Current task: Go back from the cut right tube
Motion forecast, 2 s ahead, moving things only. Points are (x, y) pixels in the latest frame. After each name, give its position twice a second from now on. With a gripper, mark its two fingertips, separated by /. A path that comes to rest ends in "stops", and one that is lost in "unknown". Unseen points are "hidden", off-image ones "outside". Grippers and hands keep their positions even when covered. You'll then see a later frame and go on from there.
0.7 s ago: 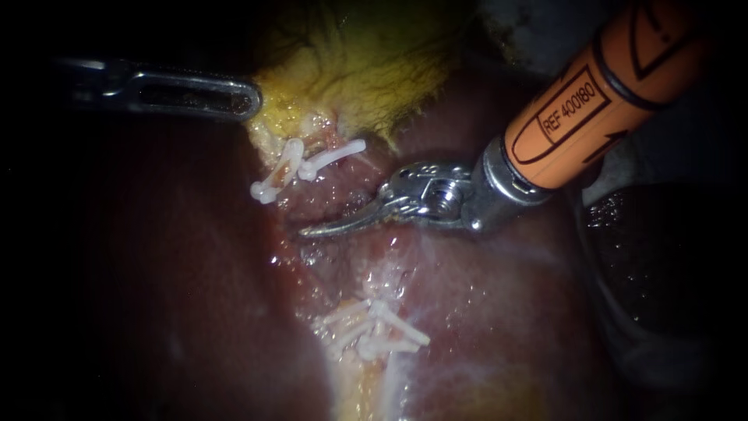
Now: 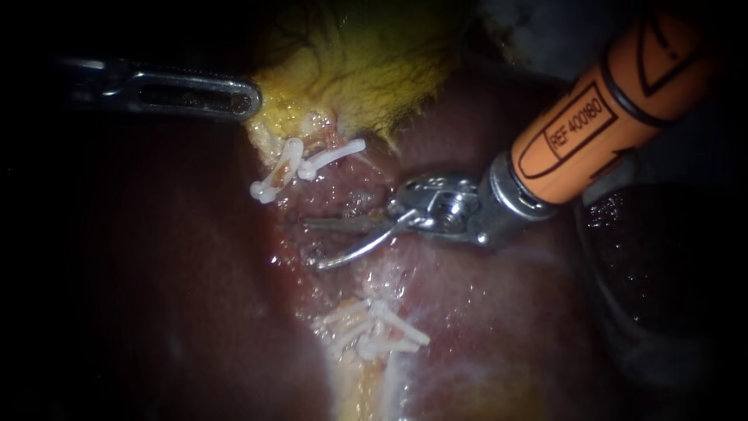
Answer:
yellow-green gallbladder: (356, 68) (355, 68) (361, 69) (370, 71) (376, 74)
left gripper (forceps): (259, 102)/(257, 95) (258, 101)/(256, 94) (268, 104)/(266, 97) (286, 112)/(284, 105) (302, 125)/(300, 118)
right gripper (scissors): (300, 221)/(317, 267) (401, 217)/(402, 283) (457, 209)/(457, 279) (471, 205)/(469, 275) (471, 205)/(469, 275)

